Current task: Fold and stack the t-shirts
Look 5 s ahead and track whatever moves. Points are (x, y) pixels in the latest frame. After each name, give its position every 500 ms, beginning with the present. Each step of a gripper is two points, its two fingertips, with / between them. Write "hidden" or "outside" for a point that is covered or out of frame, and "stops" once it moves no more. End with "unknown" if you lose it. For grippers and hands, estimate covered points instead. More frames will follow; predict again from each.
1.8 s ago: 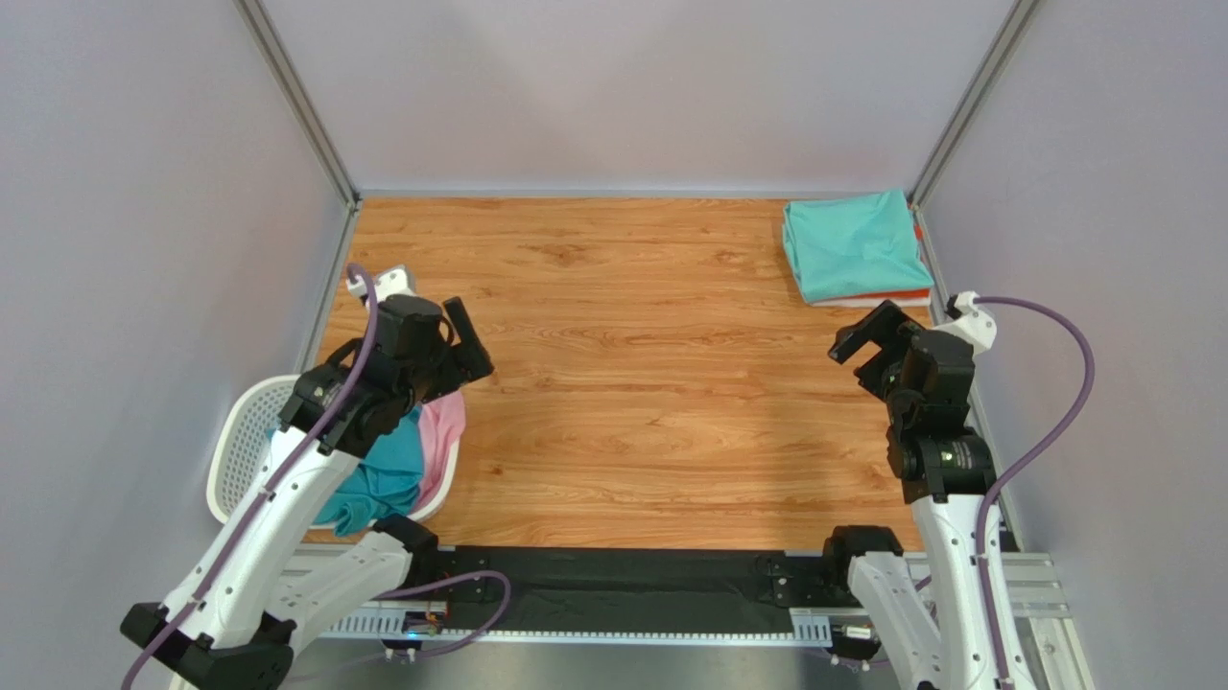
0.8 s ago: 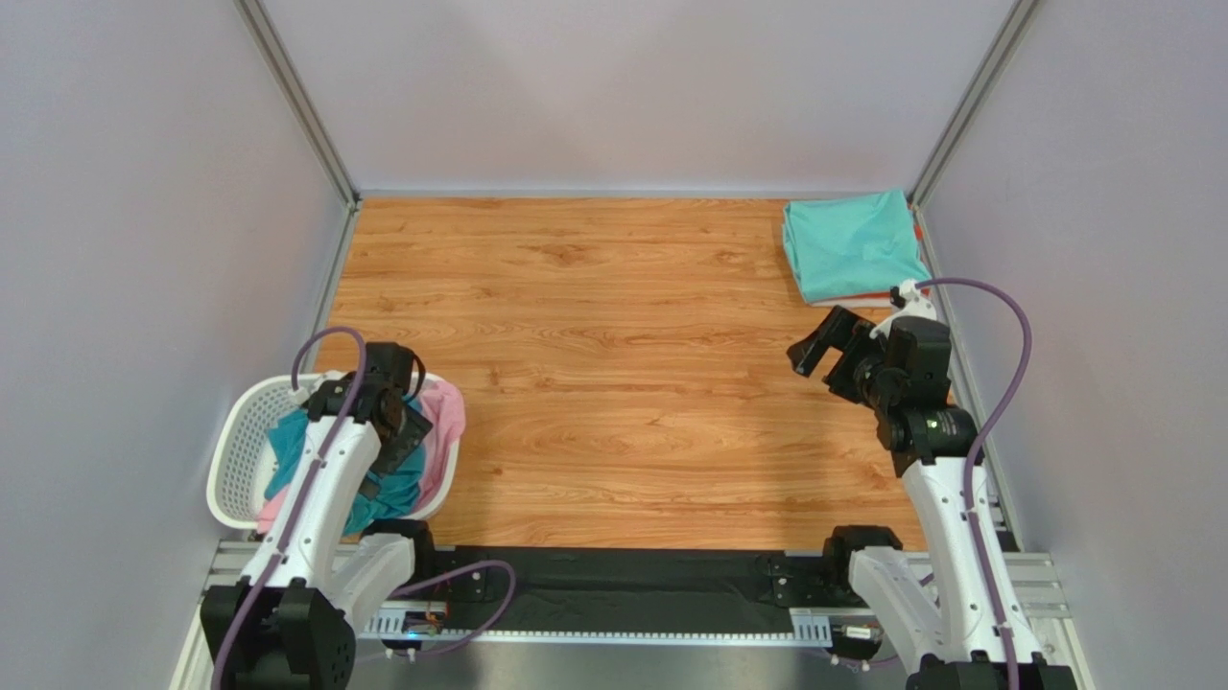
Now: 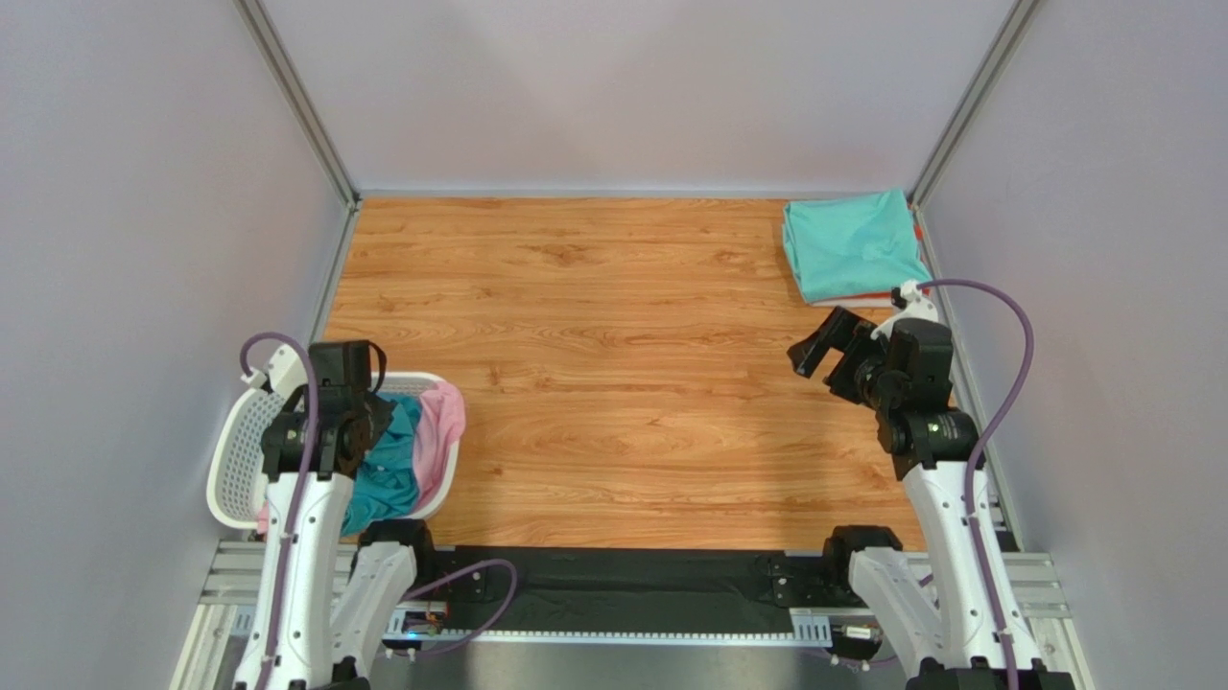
teal t-shirt: (359, 462) (359, 426) (410, 349) (534, 333) (627, 365) (626, 390) (624, 392) (622, 387) (642, 328) (660, 295) (651, 266)
robot's left gripper: (373, 419)/(373, 419) (349, 313)/(349, 313) (402, 161)/(402, 161) (641, 124)/(641, 124) (601, 249)/(601, 249) (521, 374)/(521, 374) (518, 379)/(518, 379) (515, 376)/(515, 376) (492, 238)/(492, 238) (418, 186)/(418, 186) (476, 112)/(476, 112)
robot's right gripper: (791, 349)/(839, 372) (796, 346)/(844, 368) (800, 341)/(849, 363) (814, 336)/(864, 359) (812, 341)/(862, 366) (743, 385)/(795, 398) (724, 392)/(761, 396) (737, 380)/(737, 380) (792, 254)/(792, 254) (892, 201)/(892, 201) (819, 130)/(819, 130)

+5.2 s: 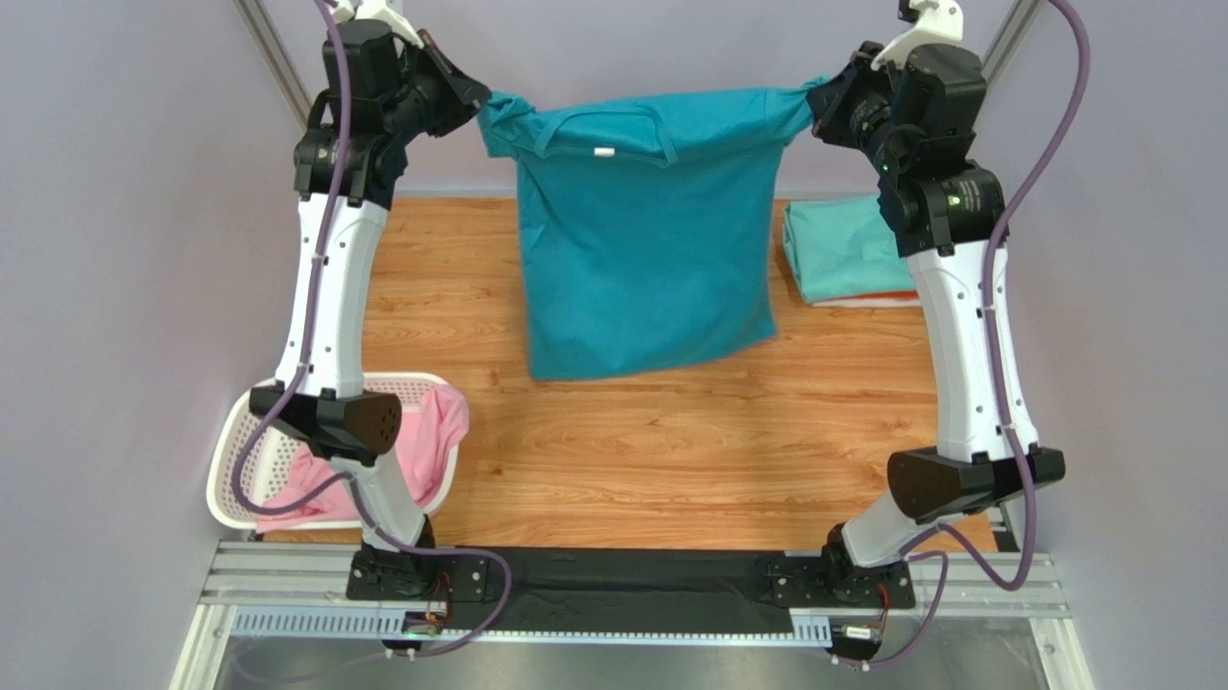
teal t-shirt: (645, 228) (651, 272) (668, 345) (667, 344) (660, 341) (637, 341) (631, 348) (629, 361) stops
robot's left gripper: (486, 87)/(486, 87) (488, 336)/(494, 332) (494, 403)/(541, 381) (536, 401)/(584, 387) (530, 404)/(576, 387) (515, 355)/(560, 337) (509, 309)/(550, 288) (501, 342)/(550, 324) (514, 373)/(562, 359) (521, 332)/(565, 316) (540, 303)/(583, 287)
robot's right gripper: (817, 92)/(817, 92) (821, 316)/(822, 316) (799, 375)/(855, 398) (757, 374)/(810, 392) (734, 398)/(785, 412) (648, 448)/(698, 444) (556, 482)/(603, 461) (680, 349)/(734, 352) (713, 353)/(762, 359) (691, 401)/(742, 408) (692, 400)/(746, 408)

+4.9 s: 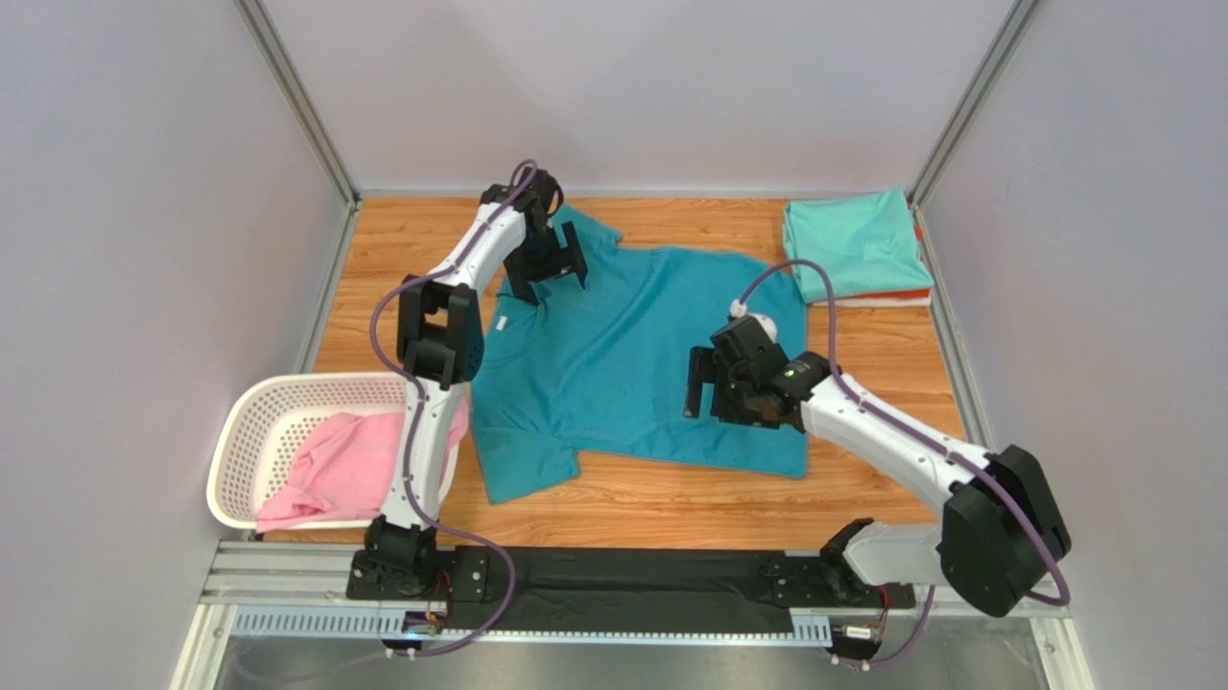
teal t-shirt: (627, 358) (627, 358) (627, 358) (622, 355) (614, 338) stops
robot's left gripper: (541, 303)/(584, 287) (510, 312)/(558, 296) (523, 321)/(569, 308) (487, 331)/(532, 316) (479, 322)/(523, 305) (483, 301)/(525, 283) (478, 302)/(531, 285) (478, 446)/(527, 432) (490, 458)/(532, 443) (498, 460)/(524, 452) (508, 459)/(512, 458)
robot's right gripper: (687, 411)/(741, 419) (735, 383)/(790, 396) (723, 325)/(773, 335) (701, 313)/(748, 322) (685, 293)/(731, 302) (693, 281)/(738, 290) (703, 290)/(754, 298) (724, 372)/(775, 384) (722, 376)/(773, 387) (721, 380)/(772, 391) (733, 390)/(784, 403)

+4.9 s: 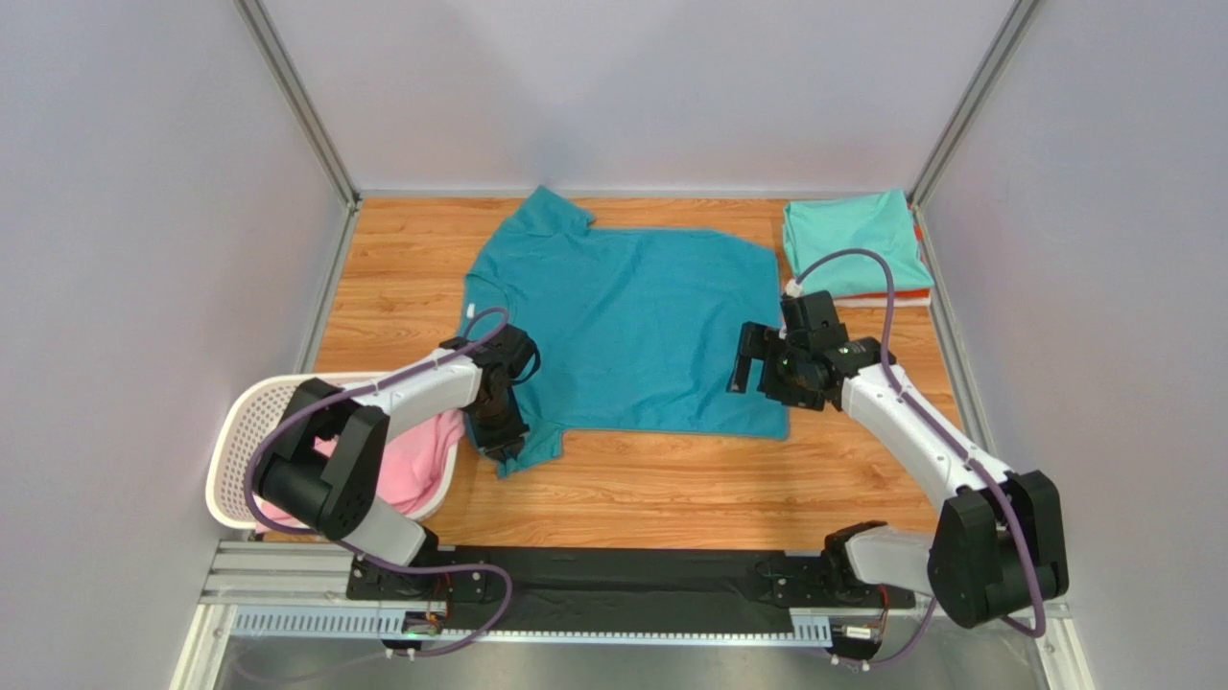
robot's left gripper: (507, 460)/(514, 457) (511, 459)/(511, 459) (511, 459)/(511, 459) (511, 464)/(511, 464) (505, 473)/(505, 473) (518, 425)/(518, 425) (520, 379)/(520, 379) (525, 343)/(525, 343) (519, 323)/(519, 323) (522, 313)/(526, 312) (484, 318)/(532, 300)
robot's right gripper: (730, 388)/(782, 400) (762, 428)/(810, 449) (766, 433)/(786, 443) (774, 434)/(775, 435) (787, 451)/(787, 451) (785, 425)/(785, 425) (783, 387)/(783, 387) (787, 362)/(787, 362) (789, 348)/(789, 348) (781, 336)/(784, 337) (753, 315)/(803, 335)

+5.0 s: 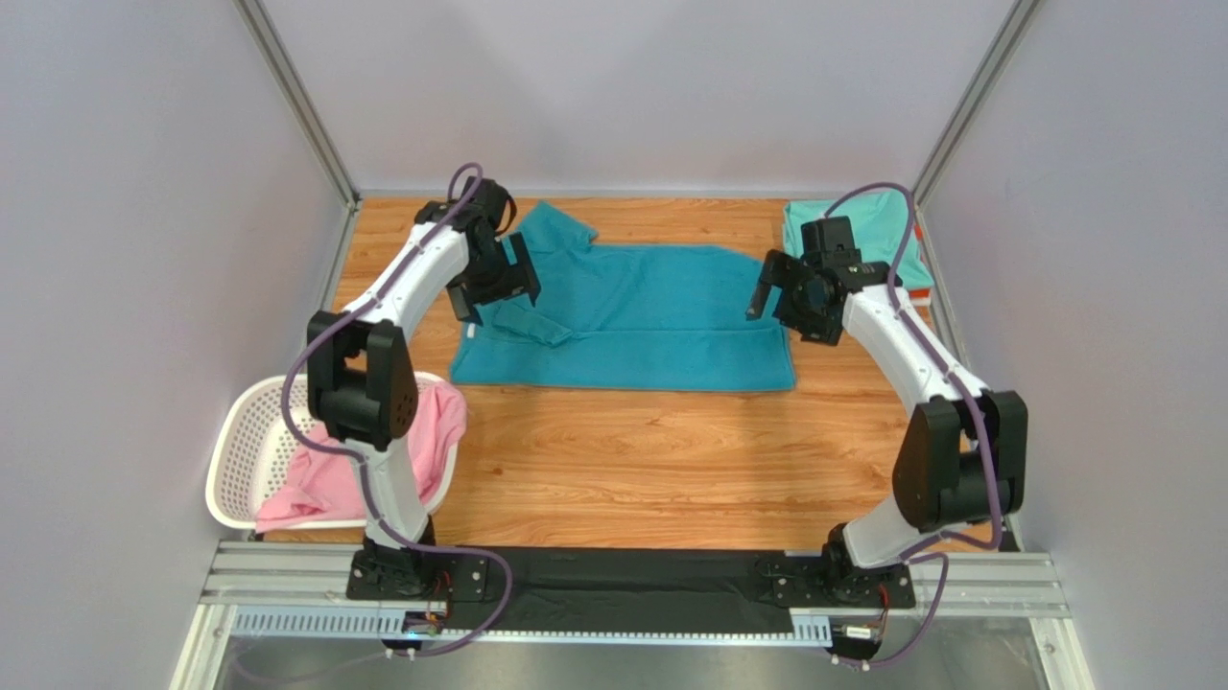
teal t-shirt: (620, 310) (620, 310) (620, 310) (622, 307) (622, 307) (622, 307) (623, 330) (630, 351) stops
robot's left gripper: (485, 322)/(533, 304) (524, 341)/(569, 323) (533, 340)/(576, 322) (545, 282)/(585, 262) (526, 284)/(568, 265) (518, 331)/(561, 312) (494, 396)/(541, 379) (485, 431)/(534, 415) (489, 402)/(540, 386) (514, 313)/(564, 298) (520, 245)/(562, 228)
robot's right gripper: (749, 318)/(800, 337) (703, 352)/(750, 363) (703, 360)/(750, 369) (709, 360)/(758, 367) (715, 349)/(765, 356) (710, 353)/(759, 361) (717, 370)/(765, 378) (724, 393)/(773, 403) (726, 369)/(777, 378) (728, 339)/(779, 347) (730, 327)/(782, 336)

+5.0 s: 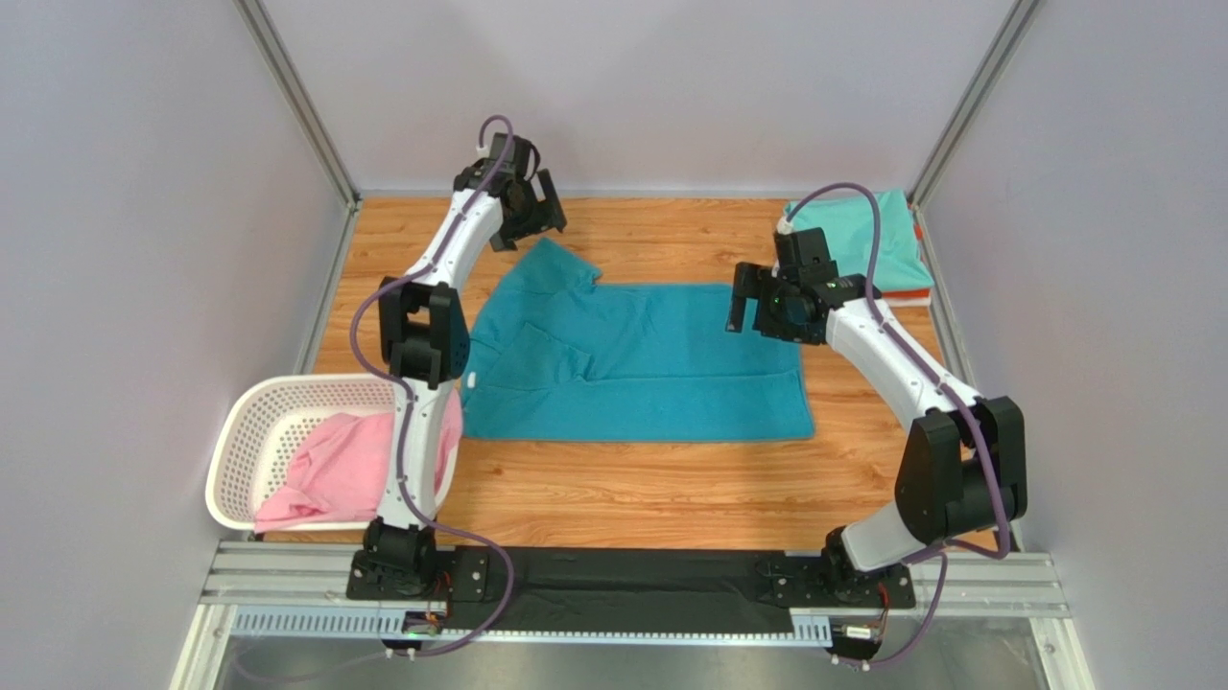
robot's left gripper: (519, 246)/(562, 229) (532, 237)/(572, 221) (532, 253)/(567, 243) (543, 255)/(543, 254) (544, 261)/(544, 261) (542, 259)/(542, 259) (539, 254)/(539, 254) (537, 266)/(537, 266) (533, 268)/(533, 268) (534, 284)/(534, 284) (525, 293)/(525, 293)
robot's right gripper: (730, 327)/(782, 336) (731, 334)/(783, 342) (732, 339)/(784, 347) (732, 342)/(784, 350) (730, 289)/(781, 300) (727, 265)/(773, 271) (737, 283)/(772, 286) (759, 295)/(763, 296) (766, 293)/(766, 293) (733, 275)/(757, 279) (738, 292)/(763, 297)

